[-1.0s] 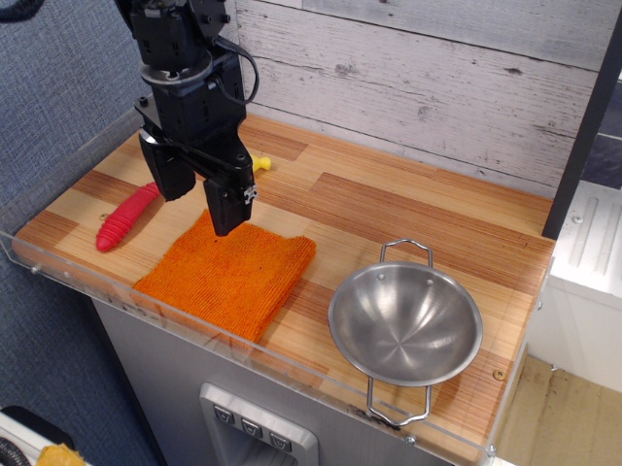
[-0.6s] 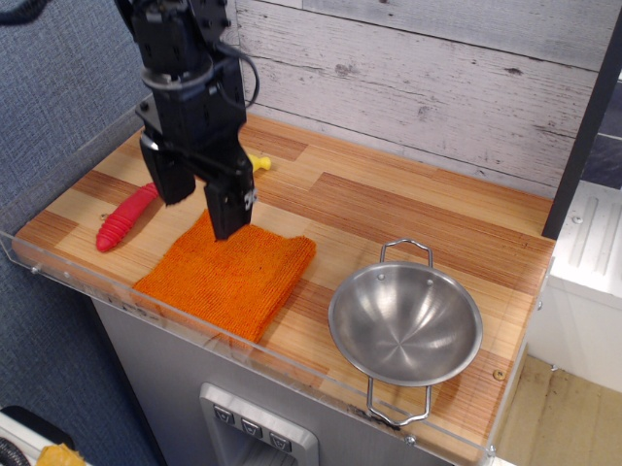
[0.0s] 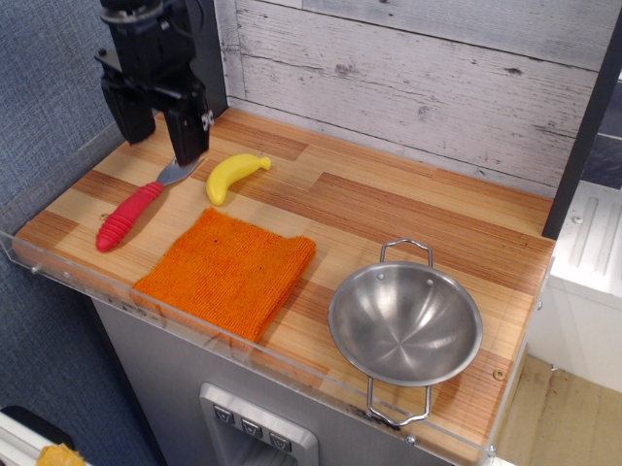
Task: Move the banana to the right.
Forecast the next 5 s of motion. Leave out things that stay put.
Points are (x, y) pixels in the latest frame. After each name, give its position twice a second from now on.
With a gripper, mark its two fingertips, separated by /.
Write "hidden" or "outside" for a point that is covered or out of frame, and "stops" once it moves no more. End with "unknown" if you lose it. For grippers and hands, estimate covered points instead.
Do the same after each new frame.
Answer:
yellow toy banana: (233, 174) (231, 171) (226, 166) (227, 164) (227, 161) (232, 105) (326, 126) (374, 176) (365, 208) (371, 202) (373, 200)
black robot gripper: (140, 140)/(190, 161) (160, 146)/(208, 164) (188, 173)/(233, 188) (196, 179)/(225, 189) (197, 177)/(224, 184) (200, 127)/(230, 133) (294, 145)/(327, 155) (340, 192)/(372, 204) (332, 225)/(362, 236) (329, 227)/(368, 243) (314, 239)/(371, 264)

